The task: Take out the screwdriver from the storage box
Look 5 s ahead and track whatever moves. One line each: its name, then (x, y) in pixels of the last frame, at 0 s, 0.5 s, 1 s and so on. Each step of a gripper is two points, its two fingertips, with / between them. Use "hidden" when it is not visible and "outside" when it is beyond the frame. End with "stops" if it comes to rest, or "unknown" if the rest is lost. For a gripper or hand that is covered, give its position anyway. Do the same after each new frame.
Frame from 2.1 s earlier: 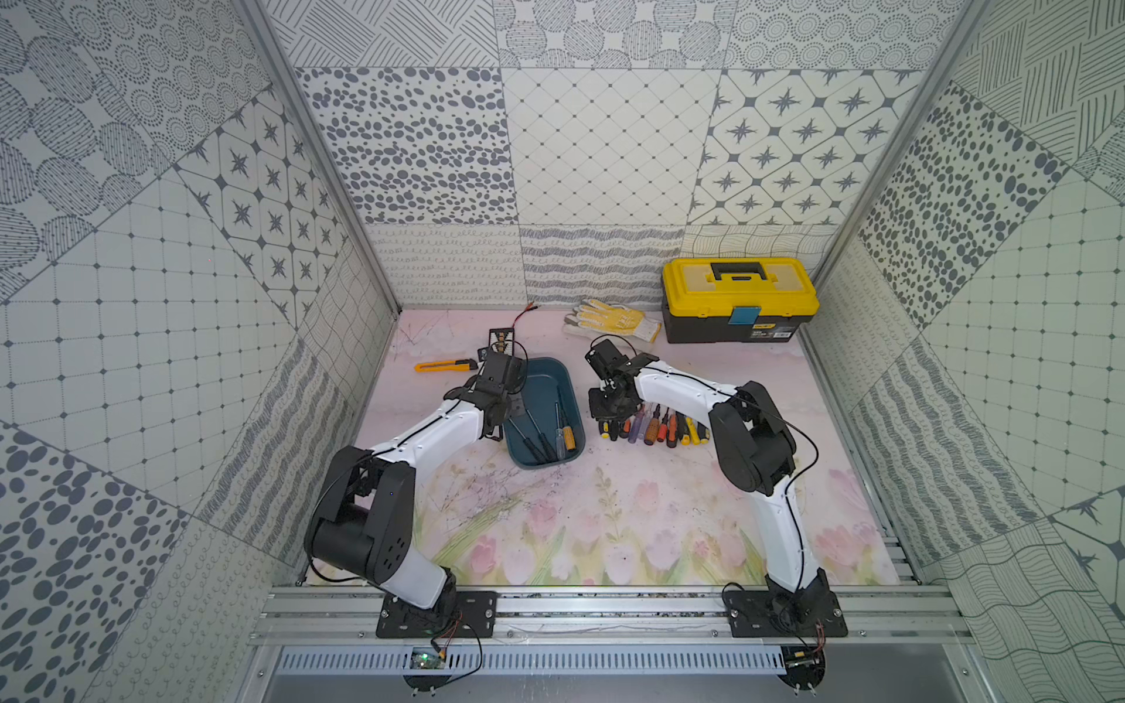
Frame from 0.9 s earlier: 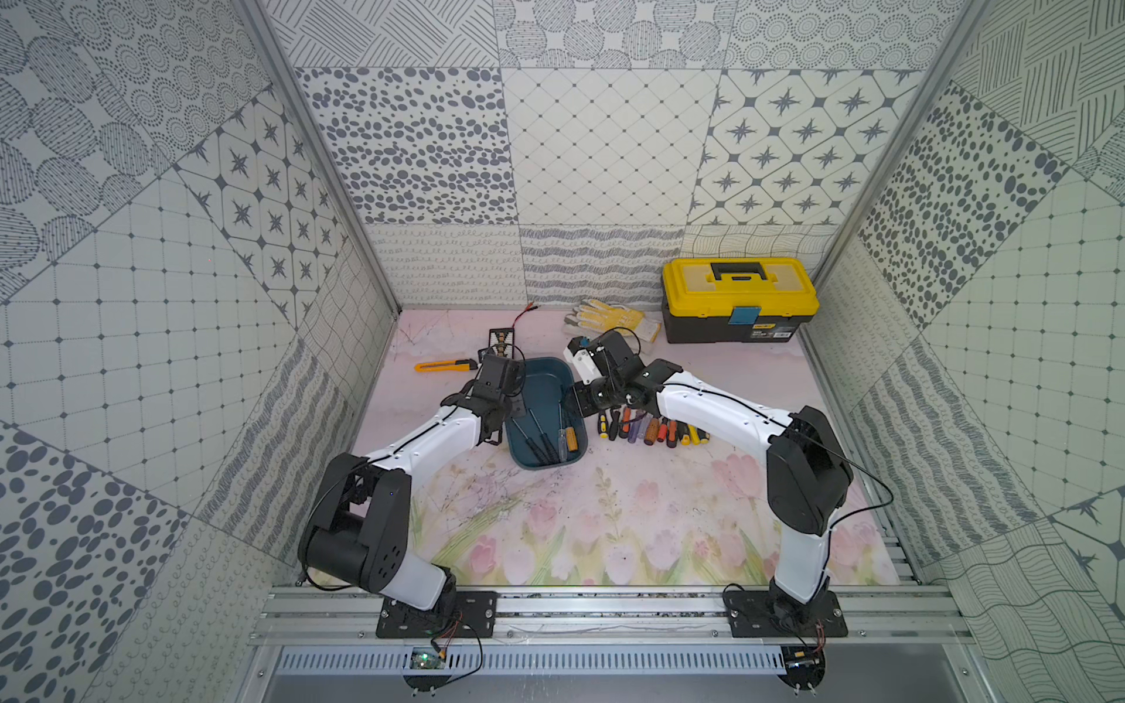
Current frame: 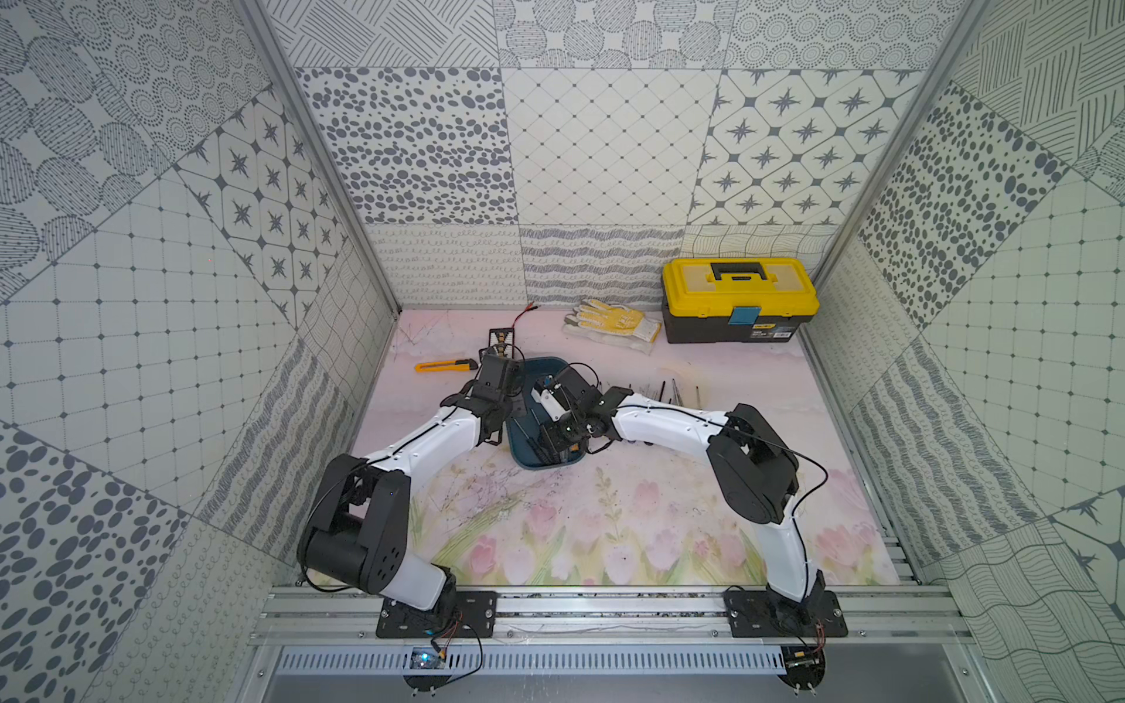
black-handled screwdriver: (543, 439) (543, 439) (543, 438) (544, 429) (554, 409) (583, 385) (589, 404) stops
right gripper: (543, 446)/(556, 441) (542, 443)/(554, 438) (542, 440)/(551, 436) (545, 435)/(552, 431) (555, 420)/(562, 417) (581, 401)/(588, 400) (585, 411)/(592, 411) stops

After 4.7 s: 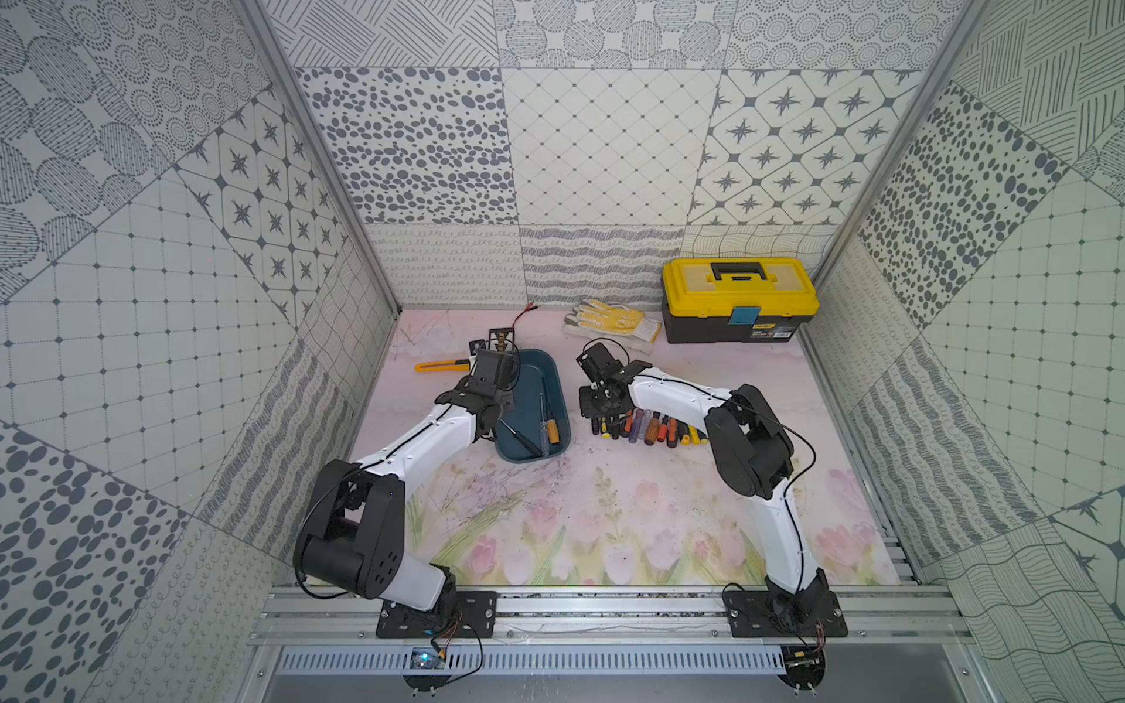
long black screwdriver: (520, 436) (523, 438) (526, 439) (527, 439) (527, 439) (526, 438) (526, 436) (526, 433) (529, 426) (538, 411) (554, 388)
right gripper: (587, 417)/(599, 417) (585, 411)/(597, 410) (563, 427)/(575, 423) (536, 448)/(548, 441) (533, 449)/(544, 442) (530, 450)/(541, 443) (529, 448)/(539, 442) (529, 444)/(537, 440) (532, 439)/(539, 436) (539, 427)/(546, 424) (557, 406)/(564, 405)

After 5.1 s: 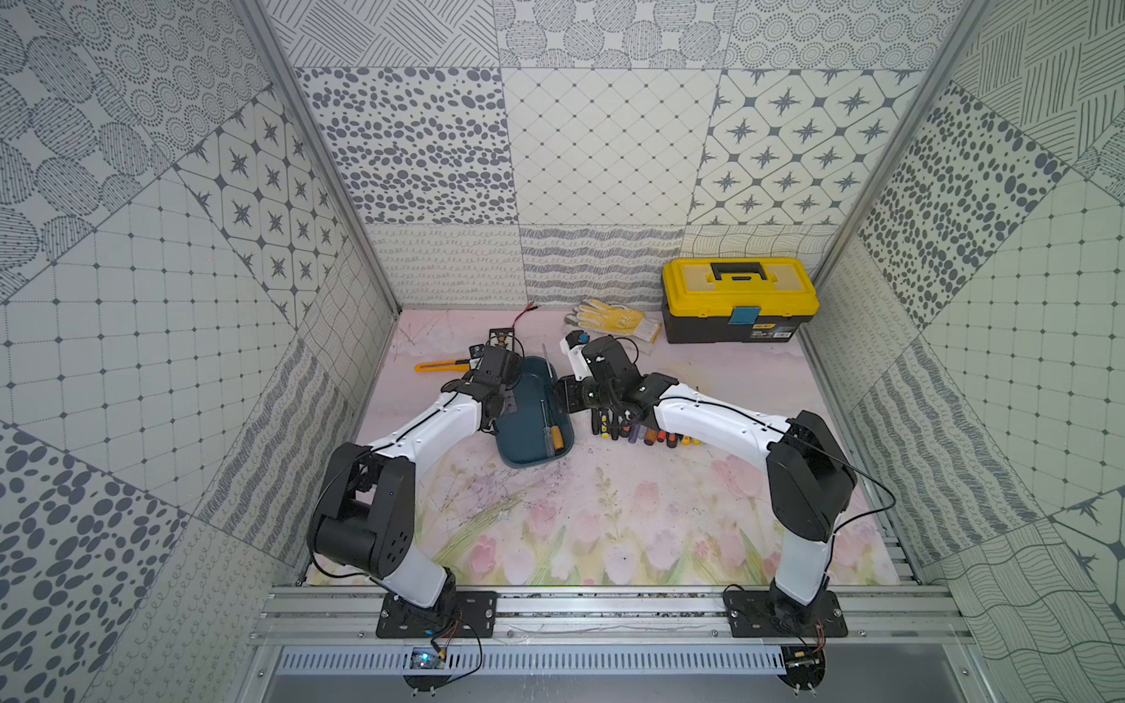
long black screwdriver: (557, 385) (571, 391) (582, 398) (585, 404) stops
right gripper: (561, 404)/(568, 402) (571, 407)/(579, 406) (580, 411)/(587, 411) (581, 414)/(589, 414) (582, 417)/(591, 417) (581, 417)/(591, 417) (579, 416)/(591, 416) (574, 414)/(587, 413) (562, 416)/(574, 413) (546, 424)/(559, 421) (544, 435)/(557, 431)

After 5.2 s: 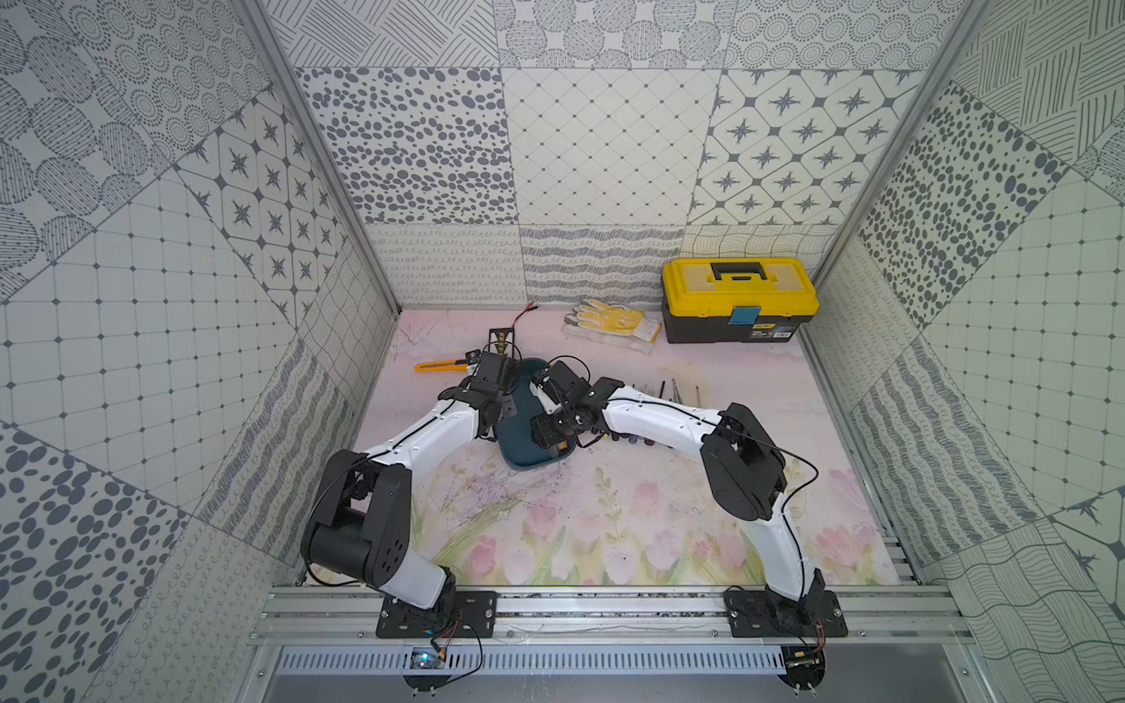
clear-handled screwdriver: (552, 432) (554, 432) (553, 432) (552, 432) (552, 432) (550, 429) (557, 414) (572, 401) stops
right gripper: (543, 439)/(557, 436) (541, 440)/(556, 436) (544, 441)/(556, 436) (546, 440)/(556, 435) (548, 438)/(555, 434) (547, 435)/(554, 431) (554, 423)/(561, 420) (568, 410)/(576, 409) stops

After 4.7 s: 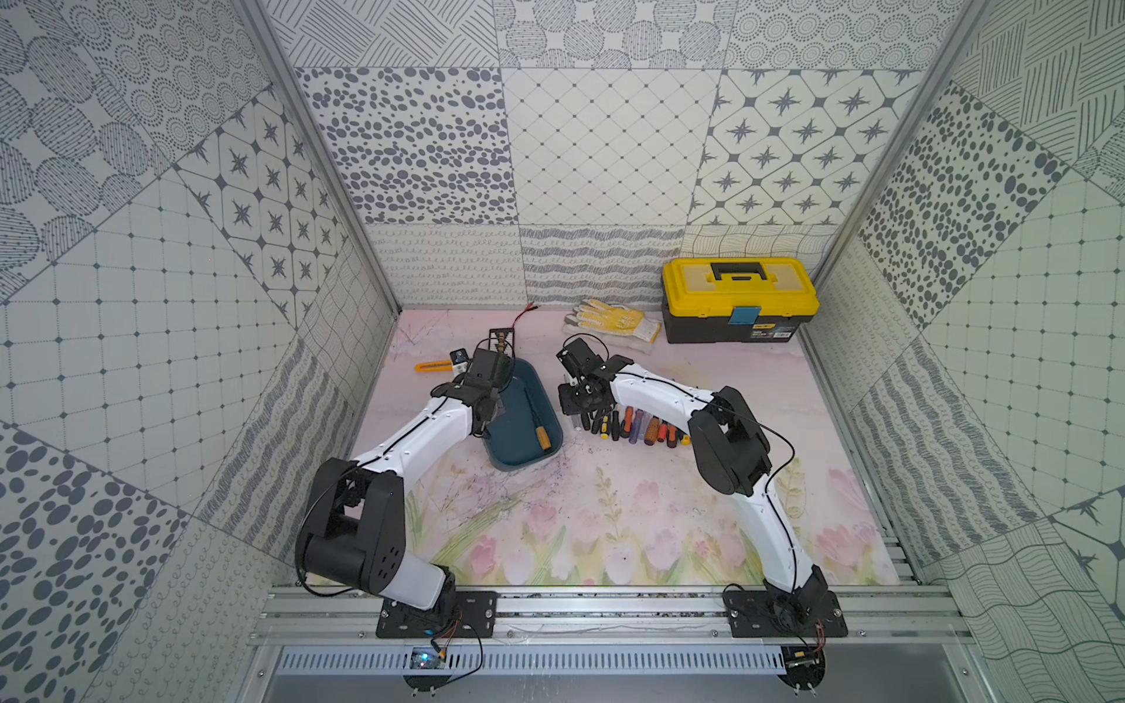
right gripper: (569, 413)/(577, 413) (573, 410)/(580, 410) (573, 411)/(582, 411) (572, 411)/(583, 411) (573, 413)/(585, 413) (564, 409)/(576, 408) (550, 421)/(562, 418) (543, 429)/(556, 426) stops

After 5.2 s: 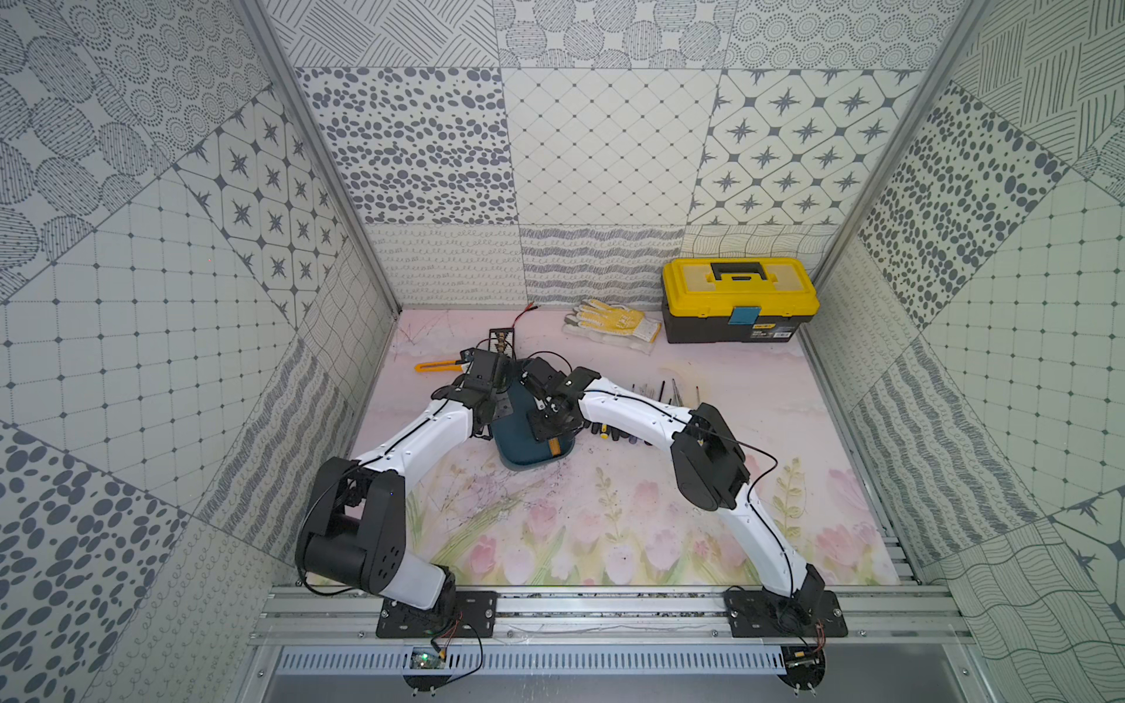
orange-handled screwdriver: (550, 432) (548, 434) (545, 434) (543, 434) (543, 404) (552, 391) (557, 397) (562, 402) stops
right gripper: (541, 438)/(556, 434) (541, 439)/(554, 436) (540, 441)/(550, 438) (540, 439)/(548, 438) (540, 409)/(548, 408) (550, 400)/(559, 399) (554, 405)/(563, 404) (559, 409)/(568, 409) stops

